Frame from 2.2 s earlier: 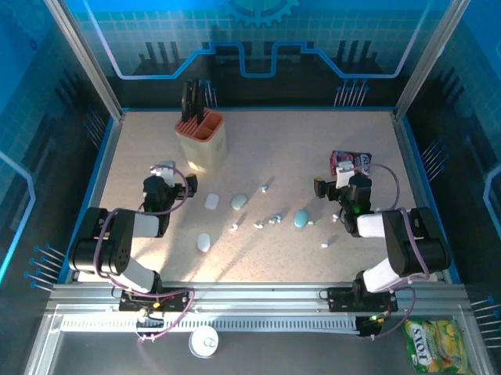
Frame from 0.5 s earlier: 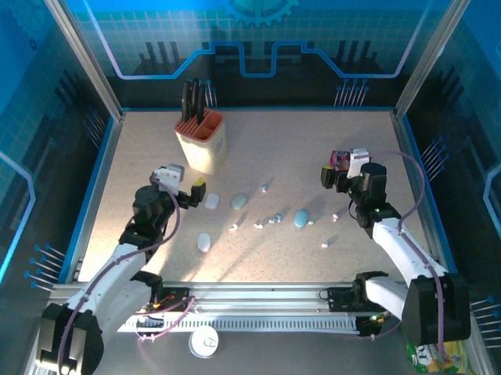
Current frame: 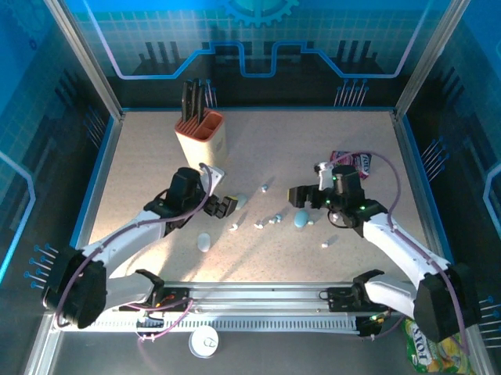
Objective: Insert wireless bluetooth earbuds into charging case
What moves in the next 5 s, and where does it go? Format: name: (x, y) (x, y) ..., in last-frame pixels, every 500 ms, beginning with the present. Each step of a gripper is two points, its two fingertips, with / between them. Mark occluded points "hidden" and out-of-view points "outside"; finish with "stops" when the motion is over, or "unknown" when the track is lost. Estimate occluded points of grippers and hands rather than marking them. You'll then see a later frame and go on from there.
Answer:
mint green charging case: (239, 202) hidden hidden hidden hidden hidden (264, 196) (265, 196) (267, 195) (278, 177) (288, 159)
robot's left gripper: (212, 182)/(233, 198) (227, 188)/(246, 201) (232, 190)/(247, 200) (232, 197)/(246, 205) (235, 199)/(243, 205) (249, 185)/(255, 194) (264, 192)/(267, 204) (266, 195)/(268, 207) (268, 189)/(271, 205) (265, 171)/(276, 195) (268, 150)/(278, 172)
robot's right gripper: (292, 190)/(314, 189) (268, 208)/(289, 205) (268, 207)/(289, 205) (270, 209)/(292, 207) (280, 199)/(301, 203) (285, 191)/(301, 199) (274, 195)/(283, 201) (268, 194)/(274, 198) (269, 195)/(273, 197) (288, 170)/(289, 174) (295, 157)/(294, 161)

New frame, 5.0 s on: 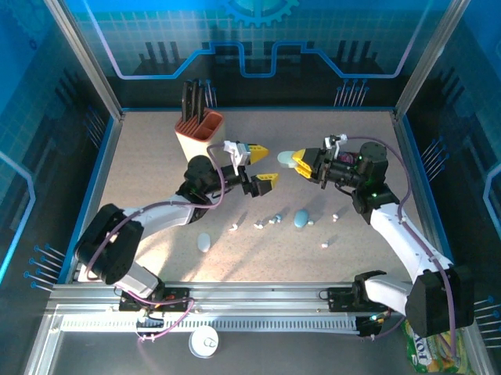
mint green charging case: (288, 159) (287, 154) (287, 155) (287, 155) (286, 156) (286, 156) (285, 158) (283, 166) (280, 170) stops
robot's left gripper: (268, 150)/(278, 172) (281, 144)/(287, 165) (288, 150)/(291, 164) (289, 153)/(291, 162) (288, 152)/(291, 163) (289, 152)/(291, 164) (289, 154)/(291, 164) (283, 162)/(285, 172) (282, 166)/(283, 176) (280, 169)/(281, 178) (280, 170)/(281, 179)
robot's right gripper: (295, 156)/(294, 161) (294, 151)/(292, 156) (294, 152)/(292, 157) (294, 153)/(292, 157) (293, 155)/(292, 160) (293, 154)/(291, 159) (295, 150)/(291, 163) (303, 147)/(313, 153) (285, 178)/(304, 163) (287, 169)/(308, 155) (291, 159)/(312, 149)

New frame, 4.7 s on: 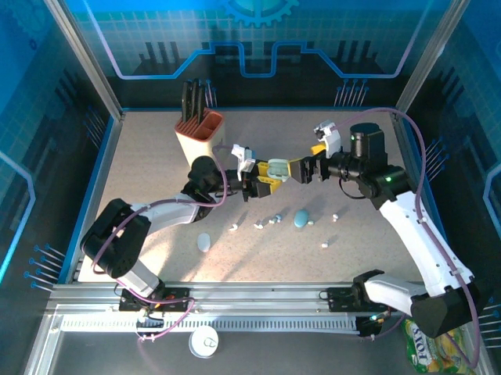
robot's right gripper: (290, 161)/(311, 151) (295, 155)/(316, 147) (329, 188)/(341, 199) (316, 227)/(321, 236) (309, 223)/(313, 230) (308, 217)/(311, 223) (310, 204)/(315, 211) (310, 197)/(317, 200) (306, 208)/(314, 211) (305, 212)/(312, 214) (303, 213)/(309, 215)

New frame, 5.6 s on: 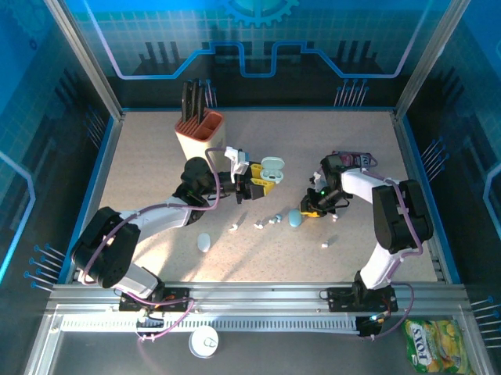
robot's right gripper: (302, 213)/(307, 215) (301, 212)/(305, 214) (310, 205)/(313, 206) (315, 200)/(319, 200) (316, 197)/(320, 197) (316, 186)/(321, 187) (325, 186)/(330, 186) (322, 183)/(327, 183) (293, 177)/(296, 175) (281, 175)/(284, 173) (280, 176)/(285, 173)

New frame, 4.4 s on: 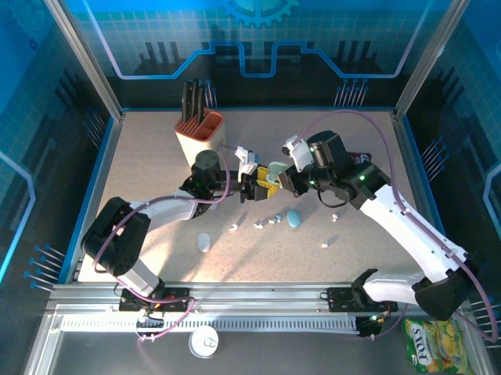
mint green charging case: (276, 174) (276, 173) (275, 171) (273, 169) (271, 168) (270, 167) (270, 167) (271, 168) (267, 166) (260, 162) (252, 158)
mint green earbud: hidden hidden hidden hidden hidden hidden hidden (274, 175) (270, 172) (264, 167) (257, 162)
robot's left gripper: (278, 176)/(279, 185) (278, 175)/(279, 184) (277, 170)/(278, 179) (273, 168)/(275, 177) (273, 169)/(274, 178) (273, 169)/(274, 178) (272, 168)/(274, 177) (272, 169)/(274, 178) (272, 170)/(274, 179) (266, 169)/(268, 177) (247, 154)/(251, 162)
robot's right gripper: (281, 175)/(284, 173) (281, 175)/(284, 173) (279, 174)/(290, 168) (285, 167)/(296, 163) (277, 166)/(284, 165) (276, 165)/(283, 164) (277, 166)/(281, 166) (278, 169)/(282, 168) (274, 173)/(281, 171) (286, 175)/(299, 173) (279, 210)/(292, 210)

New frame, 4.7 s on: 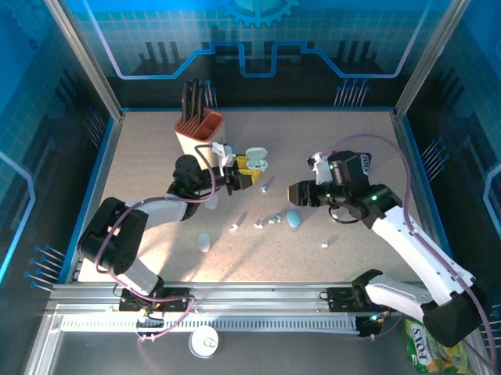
mint green charging case: (257, 160) (248, 156) (242, 153) (243, 154) (244, 156) (245, 157) (247, 157) (250, 158) (252, 159) stops
mint green earbud: (261, 165) (254, 161) (247, 158) (248, 159) (249, 160) (250, 162) (252, 162) (255, 162) hidden hidden hidden
robot's left gripper: (257, 161)/(260, 169) (244, 152)/(247, 160) (242, 154)/(246, 162) (243, 154)/(247, 163) (245, 157)/(248, 165) (246, 158)/(249, 166) (247, 158)/(251, 166) (252, 160)/(257, 167) stops
robot's right gripper: (289, 191)/(302, 190) (275, 218)/(287, 218) (266, 229)/(278, 229) (266, 219)/(277, 220) (267, 219)/(274, 219) (267, 217)/(271, 217) (272, 205)/(276, 205) (276, 174)/(280, 173) (259, 155)/(264, 154) (252, 158)/(256, 157) (251, 160)/(255, 159)

